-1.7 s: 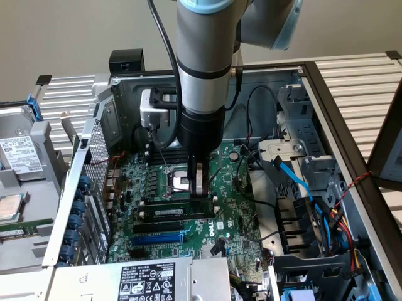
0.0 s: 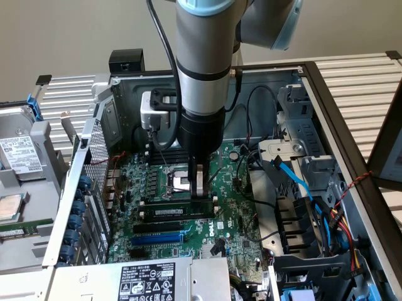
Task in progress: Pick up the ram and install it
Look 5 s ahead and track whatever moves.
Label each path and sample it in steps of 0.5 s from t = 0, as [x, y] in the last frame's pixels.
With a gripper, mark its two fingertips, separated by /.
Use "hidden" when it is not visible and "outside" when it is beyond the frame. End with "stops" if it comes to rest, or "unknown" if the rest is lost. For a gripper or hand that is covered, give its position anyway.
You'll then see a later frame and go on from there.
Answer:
black robot gripper: [199, 204]/[199, 201] [199, 204]/[199, 201] [199, 203]/[199, 200] [199, 203]/[199, 200] [199, 203]/[199, 200] [199, 204]/[199, 201] [199, 205]/[199, 201] [199, 205]/[199, 202] [197, 204]/[197, 201] [192, 203]/[192, 199] [181, 203]/[181, 199]

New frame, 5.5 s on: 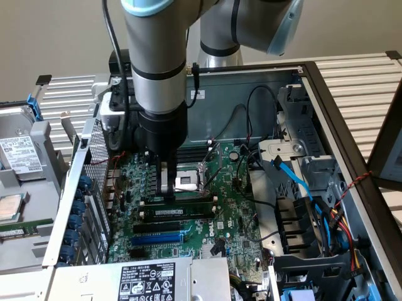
black robot gripper: [169, 204]/[169, 201] [163, 204]/[163, 201] [160, 204]/[160, 201] [160, 203]/[160, 200] [159, 204]/[159, 201] [159, 206]/[159, 202] [159, 206]/[159, 202] [159, 204]/[159, 200] [158, 202]/[158, 199] [158, 200]/[158, 197] [163, 200]/[163, 196]

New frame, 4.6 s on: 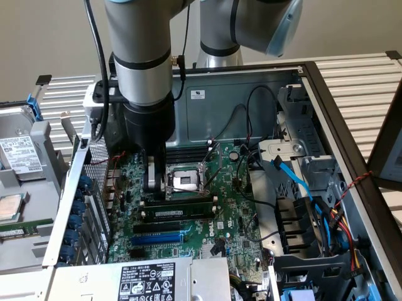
black robot gripper: [158, 199]/[158, 196] [164, 200]/[164, 196] [170, 200]/[170, 197] [175, 200]/[175, 197] [180, 200]/[180, 197] stops

